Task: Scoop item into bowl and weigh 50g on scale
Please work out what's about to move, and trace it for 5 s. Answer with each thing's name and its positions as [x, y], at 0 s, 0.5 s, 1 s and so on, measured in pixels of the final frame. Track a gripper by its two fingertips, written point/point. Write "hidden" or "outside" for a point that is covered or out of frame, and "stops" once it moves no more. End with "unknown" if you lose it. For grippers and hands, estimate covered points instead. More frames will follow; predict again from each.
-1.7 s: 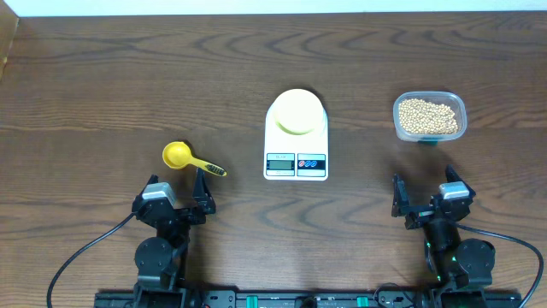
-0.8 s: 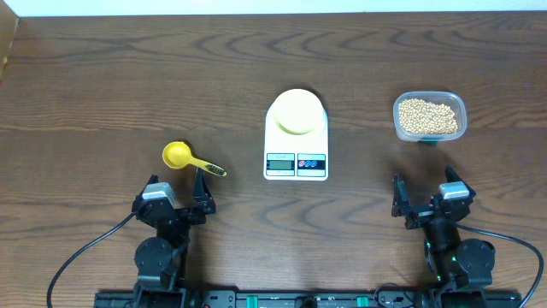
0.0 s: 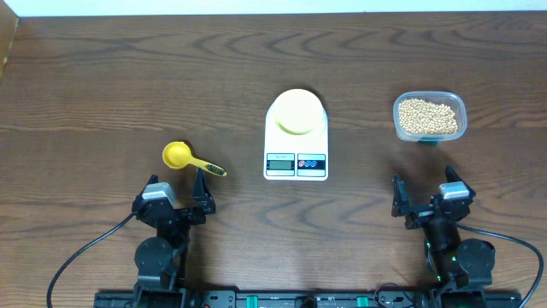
robot's left gripper: [157, 177]/[199, 170] [157, 177]/[199, 170] [157, 177]/[199, 170] [157, 177]/[199, 170] [162, 177]/[203, 173] [164, 185]/[206, 181] [161, 184]/[204, 178] [156, 172]/[199, 161] [143, 158]/[189, 142] [163, 163]/[207, 151] [150, 181]/[180, 155]

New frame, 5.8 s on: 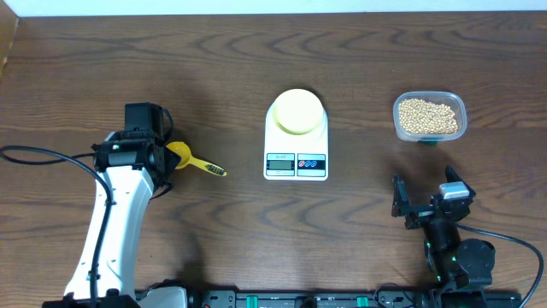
yellow measuring scoop: [189, 159] [189, 159] [188, 159] [189, 160] [188, 157] [191, 166] [192, 184] [193, 190] [202, 185] [226, 178] [264, 173]
robot's left gripper: [136, 193]/[159, 164] [149, 180]/[167, 156] [168, 170]/[176, 160] [169, 169]/[169, 168] [167, 161]/[168, 160] [170, 172]/[171, 171] [172, 197]/[172, 195] [172, 202]/[173, 200] [184, 197]/[184, 195] [209, 185]/[209, 184] [244, 179]/[244, 178]
robot's right gripper: [396, 176]/[444, 168] [396, 175]/[444, 168] [396, 176]/[444, 168] [396, 176]/[444, 168] [396, 176]/[444, 168] [396, 176]/[444, 168] [396, 176]/[444, 168] [374, 187]/[401, 177] [368, 196]/[376, 192] [357, 200]/[363, 203] [334, 211]/[337, 213]

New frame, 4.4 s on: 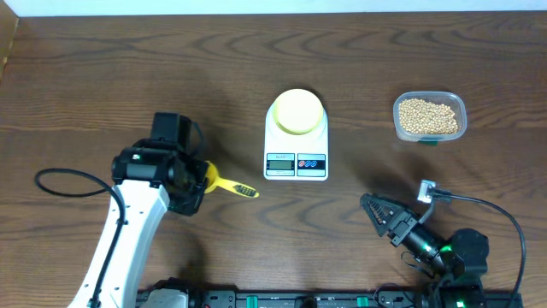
yellow measuring scoop: [218, 180] [261, 172] [277, 176] [291, 180] [292, 182] [292, 186] [292, 188] [291, 189] [317, 191] [357, 174] [381, 166]
robot's left gripper: [200, 191]/[201, 189] [240, 177]/[240, 176] [260, 178]/[261, 177] [275, 184]/[275, 183] [274, 187]/[275, 186] [274, 190]/[275, 189] [274, 191]/[275, 190] [272, 193]/[275, 190] [247, 188]/[267, 170] [231, 182]/[266, 162] [247, 173]/[249, 172]
robot's right gripper: [362, 198]/[369, 199] [337, 210]/[340, 212] [329, 205]/[332, 207] [318, 194]/[324, 199] [297, 188]/[302, 190] [298, 188]/[301, 189] [298, 190]/[300, 190] [298, 192]/[298, 192] [308, 200]/[308, 200] [366, 174]/[366, 174] [388, 175]/[388, 175]

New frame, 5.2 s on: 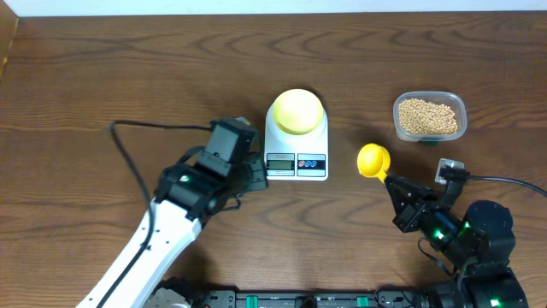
yellow measuring scoop: [381, 172] [394, 170] [399, 169] [405, 167] [408, 166] [408, 166] [408, 166] [408, 166] [408, 168] [408, 176] [411, 176]
robot's left gripper: [256, 168]/[258, 168] [294, 164]/[295, 165] [301, 158]/[302, 159] [300, 159]/[301, 159] [301, 157]/[302, 158] [301, 158]/[302, 158] [301, 158]/[302, 158] [300, 162]/[302, 162] [299, 165]/[300, 165] [246, 161]/[289, 165] [165, 140]/[213, 133]
robot's right gripper: [387, 178]/[387, 178] [400, 176]/[400, 176] [409, 173]/[409, 173] [411, 173]/[411, 173] [412, 172]/[412, 172] [412, 172]/[412, 172] [412, 172]/[412, 172] [412, 172]/[412, 172] [412, 173]/[412, 173] [409, 182]/[409, 182] [415, 182]/[415, 182]

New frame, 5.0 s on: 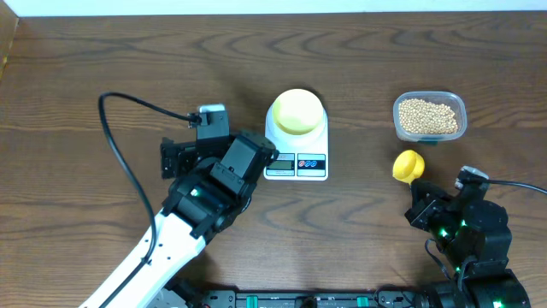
yellow measuring scoop: [411, 176] [398, 156] [377, 144] [376, 145] [387, 145] [393, 144] [394, 144] stops
robot's left gripper: [165, 140]/[213, 133] [165, 136]/[211, 137] [189, 137]/[220, 139] [261, 143]/[263, 143] [303, 156]/[305, 156] [302, 159]/[304, 159] [301, 161]/[303, 161] [302, 161]/[303, 161] [301, 161]/[303, 161] [256, 152]/[300, 166] [152, 127]/[202, 134]
robot's right gripper: [415, 182]/[415, 182] [406, 163]/[406, 163] [378, 143]/[378, 143] [384, 144]/[384, 144] [393, 150]/[393, 150] [397, 149]/[397, 149] [398, 149]/[398, 149] [398, 149]/[398, 149] [398, 149]/[398, 149] [398, 149]/[398, 149] [399, 156]/[399, 156]

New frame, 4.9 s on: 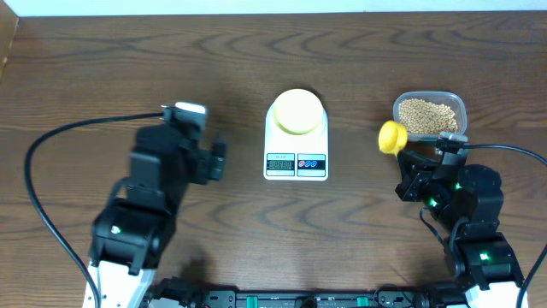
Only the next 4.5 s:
yellow measuring scoop: [397, 148] [390, 144] [389, 137] [389, 138] [391, 138] [390, 137] [389, 136] [385, 144] [386, 152] [439, 124]
robot's left gripper: [170, 128]/[220, 138] [146, 128]/[192, 135] [200, 134]/[236, 152] [183, 141]/[220, 173] [186, 135]/[219, 173] [186, 134]/[219, 173] [199, 147]/[225, 185] stops
robot's right gripper: [400, 152]/[400, 152] [390, 158]/[390, 158] [393, 141]/[393, 141] [388, 142]/[388, 142] [396, 142]/[396, 142] [394, 140]/[394, 140] [395, 139]/[395, 139] [387, 143]/[387, 143] [389, 158]/[389, 158] [448, 125]/[448, 125]

